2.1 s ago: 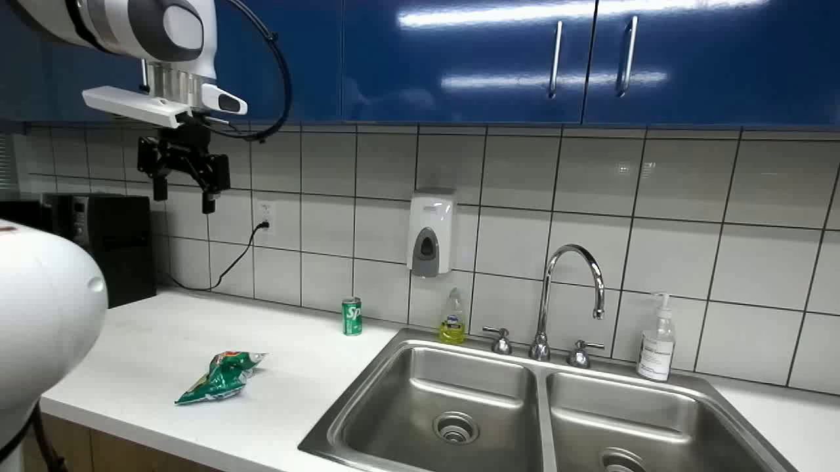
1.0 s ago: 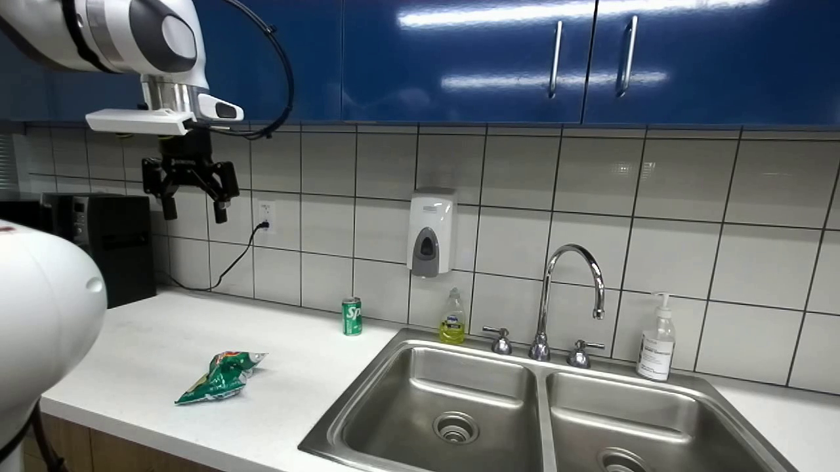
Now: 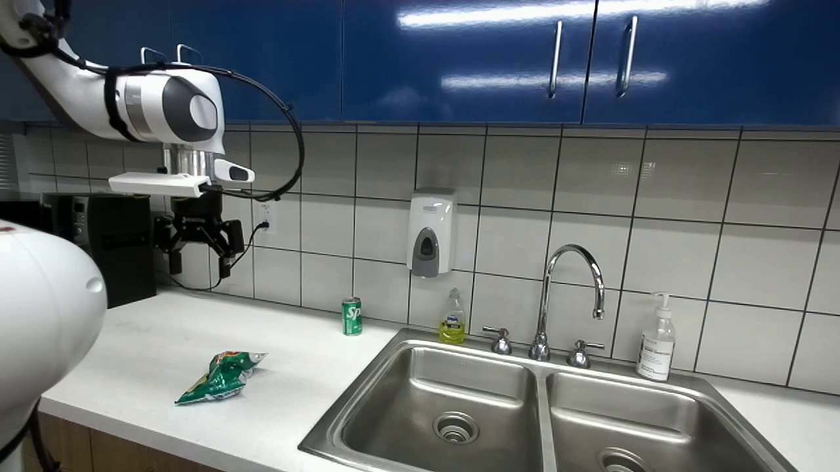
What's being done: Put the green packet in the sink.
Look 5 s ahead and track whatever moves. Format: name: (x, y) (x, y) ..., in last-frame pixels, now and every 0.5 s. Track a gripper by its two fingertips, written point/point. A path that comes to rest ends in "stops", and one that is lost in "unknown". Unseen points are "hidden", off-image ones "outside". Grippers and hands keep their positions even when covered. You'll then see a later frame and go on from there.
green snack packet: (222, 376) (222, 376) (222, 376) (222, 376) (222, 376) (222, 376) (224, 375) (233, 372) (238, 367) (241, 350) (259, 340)
gripper: (225, 276)/(178, 274) (227, 310)/(181, 306) (230, 334)/(185, 330) (231, 348)/(187, 344) (237, 359)/(195, 354) (251, 366)/(211, 362) (247, 369)/(219, 366) (239, 366)/(234, 366) (240, 360)/(240, 360) (242, 343)/(241, 343) (250, 329)/(249, 329)

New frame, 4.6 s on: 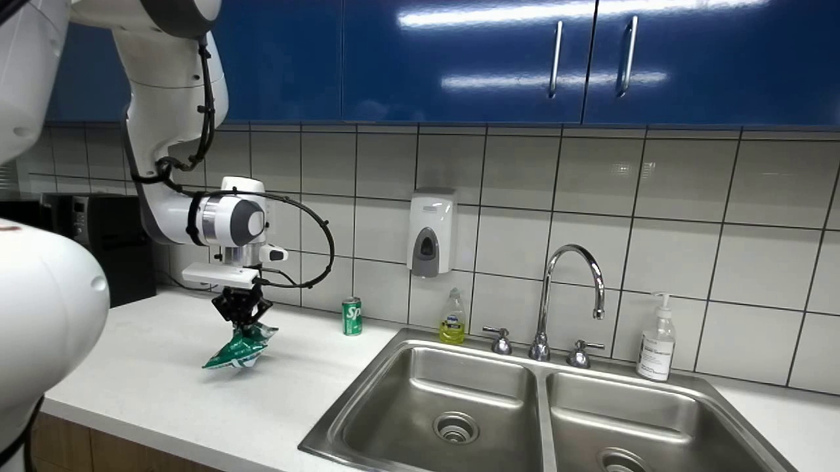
green snack packet: (241, 346) (263, 338) (297, 334) (342, 339) (377, 357) (395, 385) (405, 414) (414, 429) (420, 436) stops
gripper: (243, 339)/(242, 339) (255, 328)/(254, 328) (297, 323)/(296, 323) (345, 329)/(344, 328) (383, 348)/(383, 348) (394, 375)/(393, 375) (401, 405)/(401, 405) (414, 426)/(413, 426) (422, 427)/(421, 427) (425, 429)/(413, 420) (425, 393)/(398, 376)

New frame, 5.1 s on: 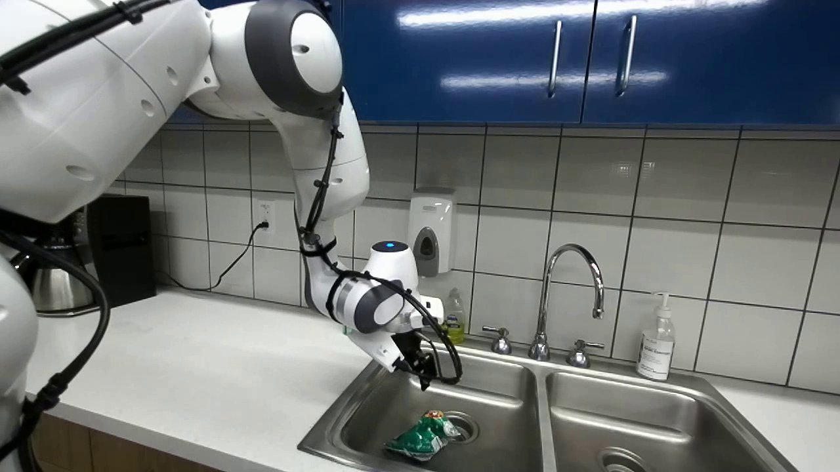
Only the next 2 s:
gripper: (425, 387)/(398, 371) (416, 364)/(387, 351) (397, 349)/(364, 341) (363, 348)/(327, 341) (322, 349)/(286, 340)

